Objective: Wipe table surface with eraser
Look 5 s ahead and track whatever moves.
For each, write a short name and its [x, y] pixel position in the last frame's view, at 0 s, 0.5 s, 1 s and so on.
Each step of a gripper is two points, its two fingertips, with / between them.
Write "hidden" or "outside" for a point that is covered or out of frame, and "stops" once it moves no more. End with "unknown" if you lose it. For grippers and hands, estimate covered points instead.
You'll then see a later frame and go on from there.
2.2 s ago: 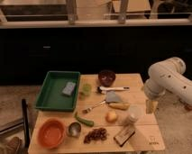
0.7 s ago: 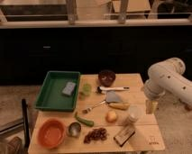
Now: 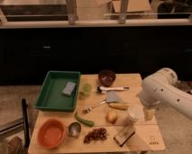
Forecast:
robot's right gripper: [147, 118]/[138, 96] [145, 123]/[134, 101] [144, 128]/[131, 106] [141, 132]/[127, 110] [139, 133]/[124, 113] [138, 134]/[121, 115] [138, 135]/[120, 118] [133, 131]/[124, 123] [134, 130]/[125, 124] [136, 131]/[124, 123] [137, 134]/[121, 123]

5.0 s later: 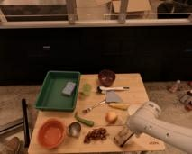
rectangular black-edged eraser: [124, 136] [124, 136] [124, 136] [124, 136] [125, 136] [126, 137] [126, 138] [125, 137] [122, 136] [119, 137] [122, 141]
robot's right gripper: [137, 134]/[121, 123] [138, 139]/[118, 124] [136, 140]/[117, 125] [134, 141]/[115, 126] [131, 139]/[118, 128] [126, 134]/[124, 132] [127, 135]/[126, 134] [126, 134]/[125, 133] [124, 132]/[123, 131] [119, 134]/[117, 133] [122, 138]/[121, 137]

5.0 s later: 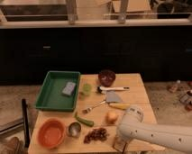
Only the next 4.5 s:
rectangular black-edged eraser: [122, 141] [126, 138] [124, 133] [119, 135] [119, 140] [124, 140] [123, 135] [119, 132] [118, 137] [122, 142]
robot's right gripper: [122, 138]/[121, 137] [127, 135]/[125, 134] [125, 130]/[124, 129] [119, 132]/[118, 132] [119, 137]/[117, 137] [125, 138]/[123, 137] [126, 131]/[125, 130] [120, 129]/[119, 129] [117, 134]/[116, 134] [122, 139]/[121, 138]

